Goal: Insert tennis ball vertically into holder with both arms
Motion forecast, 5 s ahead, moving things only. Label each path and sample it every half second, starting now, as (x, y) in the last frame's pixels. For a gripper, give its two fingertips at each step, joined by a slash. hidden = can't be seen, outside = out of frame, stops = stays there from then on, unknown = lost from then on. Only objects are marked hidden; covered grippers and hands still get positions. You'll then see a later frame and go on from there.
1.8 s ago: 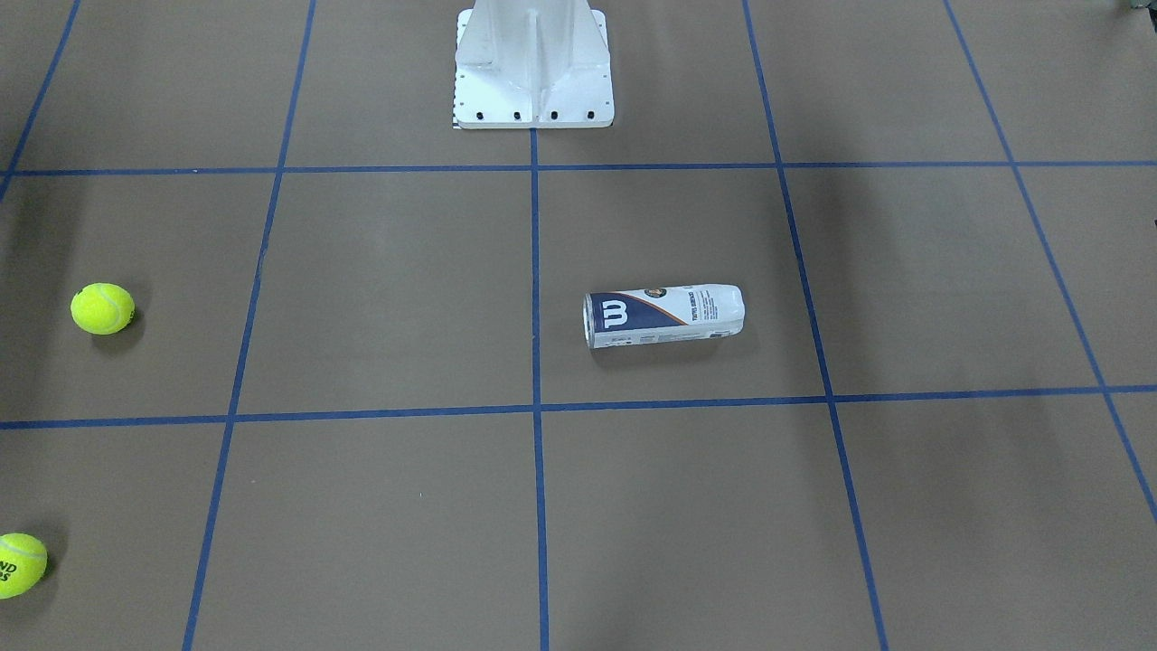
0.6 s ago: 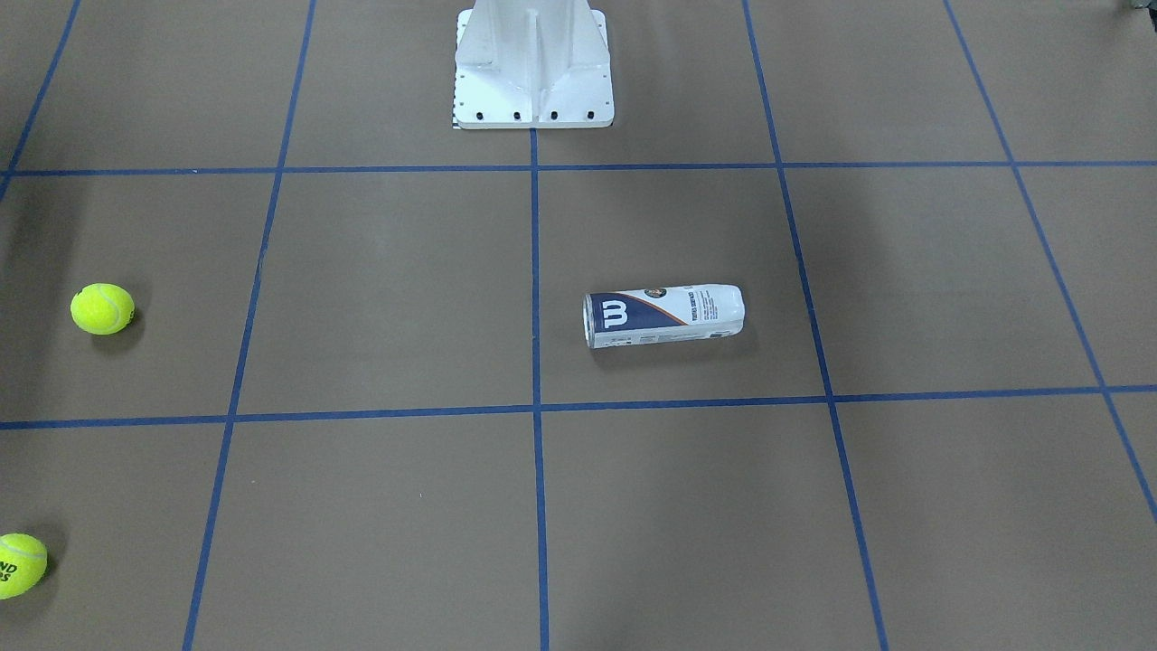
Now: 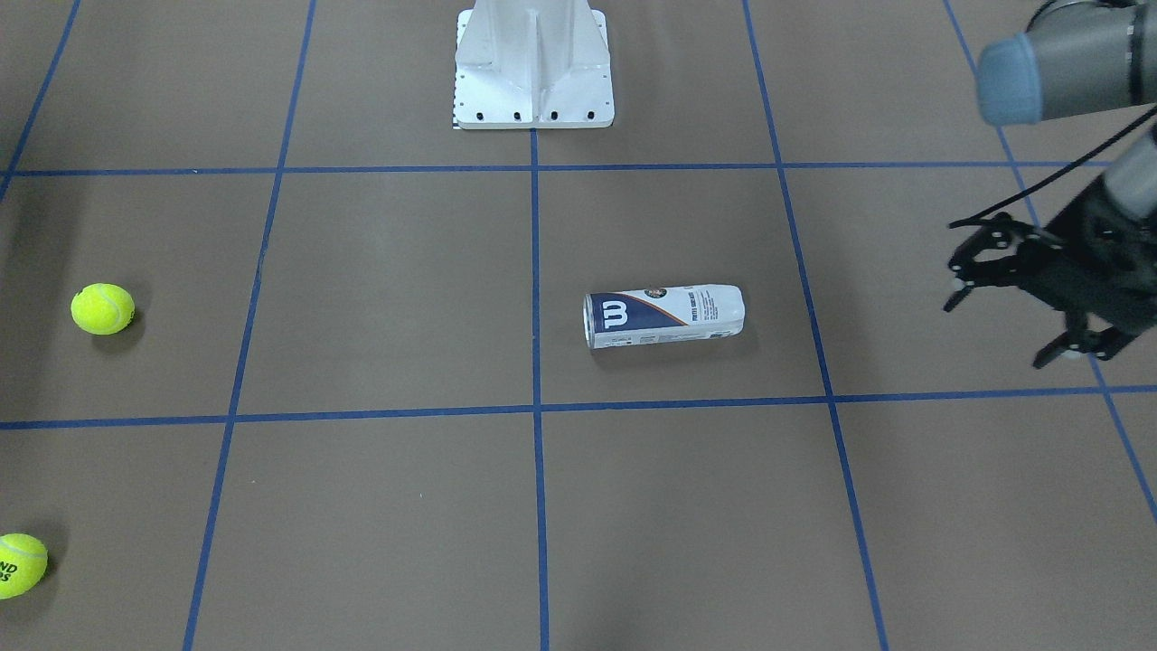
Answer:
robot's left gripper: (1034, 358)/(951, 306) (768, 342)/(718, 283) (638, 324)/(617, 265) (587, 326)/(576, 271) (584, 329)/(576, 277) (589, 341)/(582, 289) (590, 341)/(583, 290) (594, 344)/(586, 293) (593, 343)/(585, 292) (592, 344)/(585, 293) (587, 349)/(581, 301)

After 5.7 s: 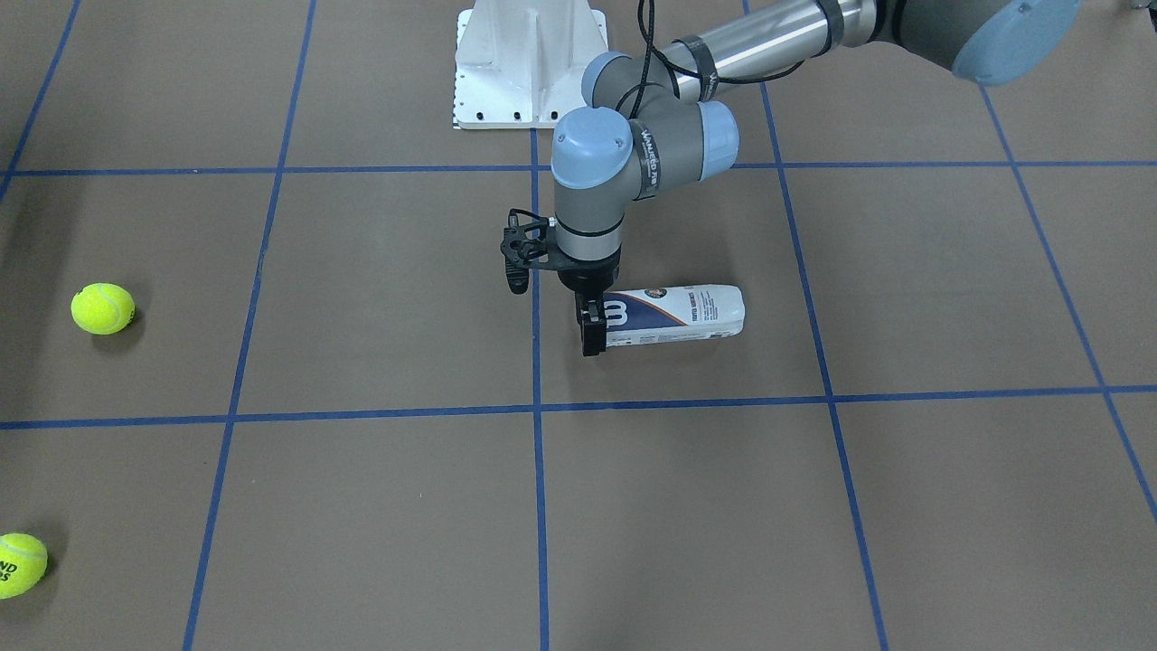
clear tennis ball can: (663, 315) (665, 317) (666, 313) (669, 297) (633, 264) (592, 270) (556, 292) (597, 332) (592, 331) (583, 327) (580, 323)
robot's left gripper: (589, 352)/(582, 302) (594, 353)/(587, 303) (594, 351)/(588, 308) (595, 325)/(587, 286) (590, 274)/(564, 237) (560, 243)/(505, 201) (585, 288)/(527, 238) (628, 332)/(575, 285) (621, 335)/(572, 292) (606, 327)/(558, 284) (595, 320)/(549, 276)

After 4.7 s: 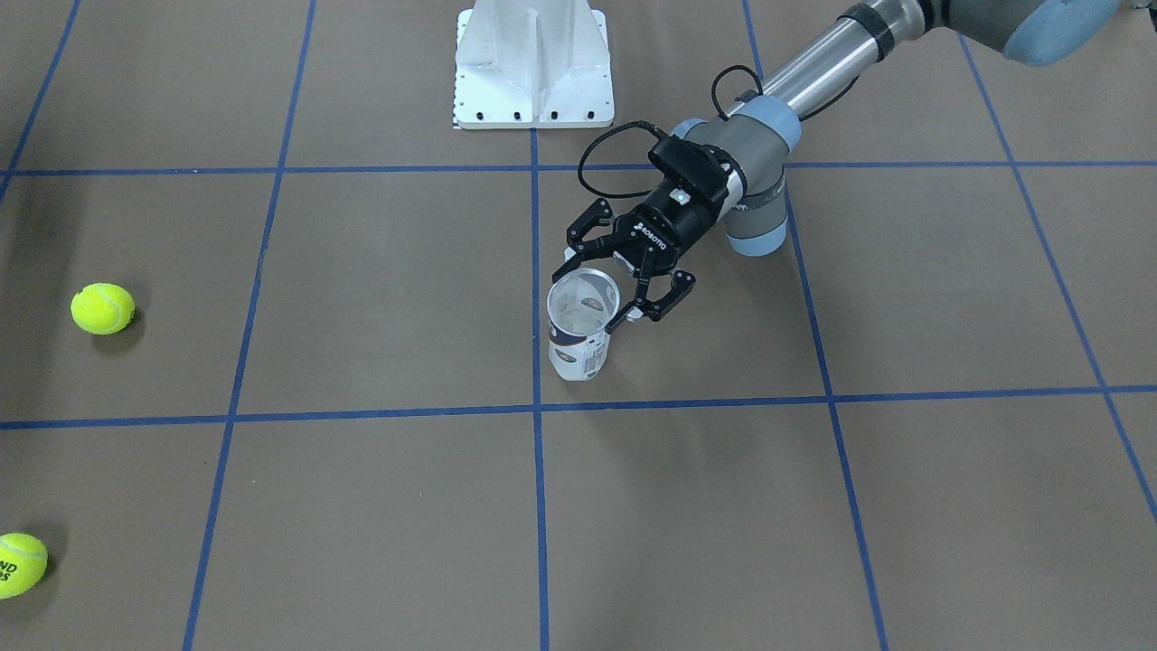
robot's left gripper: (603, 325)/(556, 282) (593, 319)/(547, 275) (605, 321)/(550, 269) (591, 297)/(534, 240) (623, 264)/(556, 206) (765, 269)/(691, 212) (818, 306)/(751, 259) (823, 328)/(758, 286) (818, 332)/(753, 290) (815, 340)/(750, 298) (810, 345)/(745, 303)
robot's right gripper: outside outside outside outside outside outside outside (72, 291)/outside (111, 295)/(40, 307) (121, 300)/(52, 313) (129, 302)/(61, 315)

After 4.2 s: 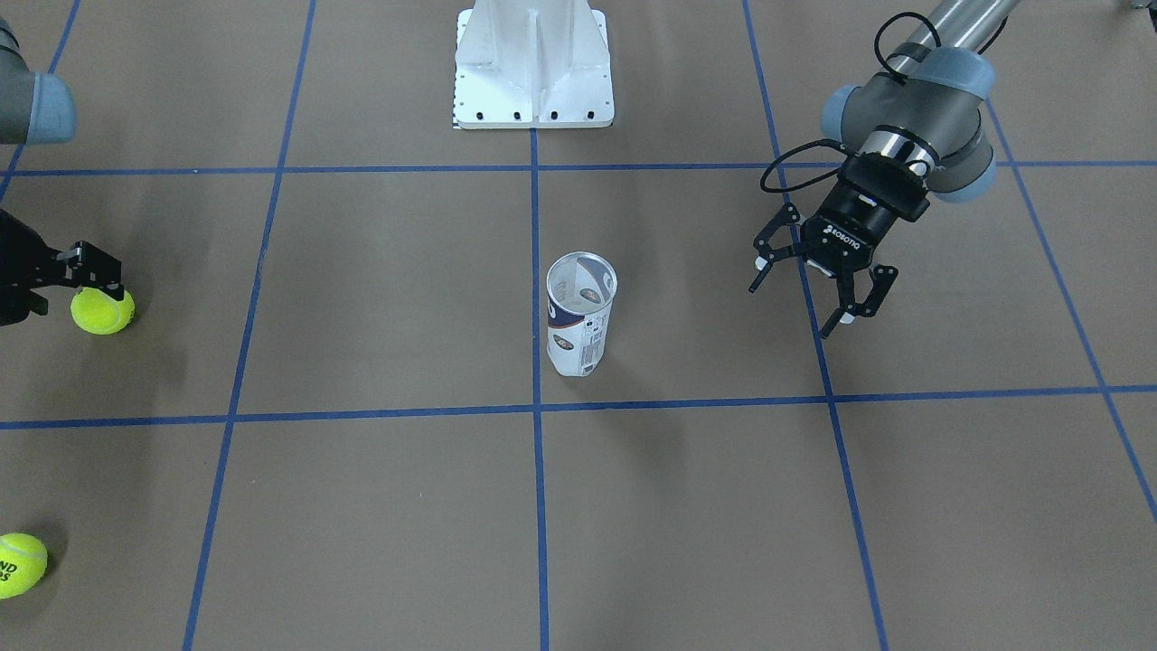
yellow tennis ball: (103, 309) (104, 309) (104, 308) (106, 307) (111, 303) (120, 318) (140, 322) (166, 319) (201, 312) (229, 307) (235, 307)
robot's left gripper: (818, 336)/(753, 294) (811, 343)/(746, 301) (810, 346)/(745, 304) (811, 349)/(746, 308) (799, 356)/(735, 313) (731, 350)/(675, 308) (666, 313)/(620, 270) (626, 301)/(580, 260) (611, 311)/(565, 271) (615, 335)/(565, 295) (620, 349)/(569, 311)
robot's right gripper: (120, 296)/(49, 310) (124, 302)/(56, 315) (132, 302)/(64, 316) (135, 304)/(76, 317) (131, 299)/(86, 312) (137, 315)/(90, 329) (156, 319)/(106, 337) (189, 312)/(137, 332) (238, 303)/(186, 323) (254, 302)/(202, 322) (259, 302)/(207, 322)

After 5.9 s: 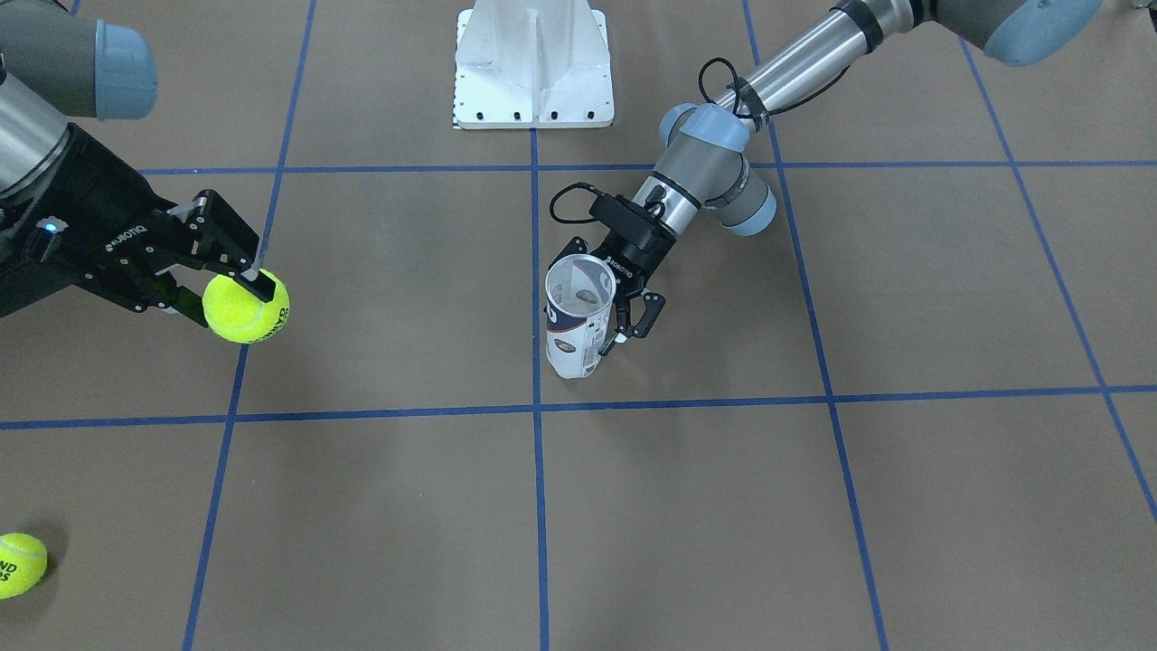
yellow tennis ball: (246, 306) (276, 294) (318, 278) (388, 251) (450, 232) (496, 228) (531, 232) (546, 248) (561, 264) (572, 290) (570, 346)
robot's right gripper: (271, 297)/(218, 320) (289, 290)/(235, 314) (338, 269)/(284, 295) (407, 238)/(353, 265) (482, 218)/(429, 246) (530, 211)/(477, 238) (566, 227)/(512, 252) (608, 258)/(554, 279) (610, 260)/(556, 281) (606, 260)/(536, 287) (606, 247)/(529, 278)

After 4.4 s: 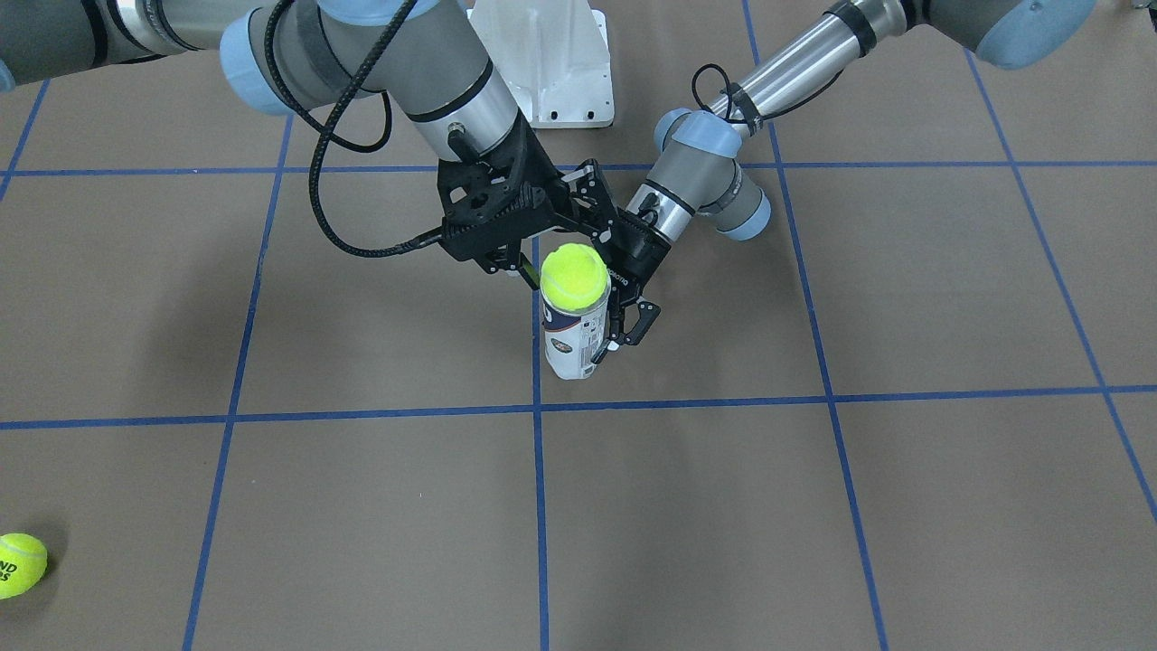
yellow tennis ball: (573, 277) (571, 333) (569, 357) stops
robot's right gripper: (603, 263)/(545, 286) (608, 251)/(531, 281) (598, 239)/(521, 271) (574, 256)/(496, 286) (407, 354)/(321, 374) (132, 463)/(27, 479) (30, 552)/outside (43, 557)/outside (44, 557)/outside (45, 559)/outside (39, 569)/outside

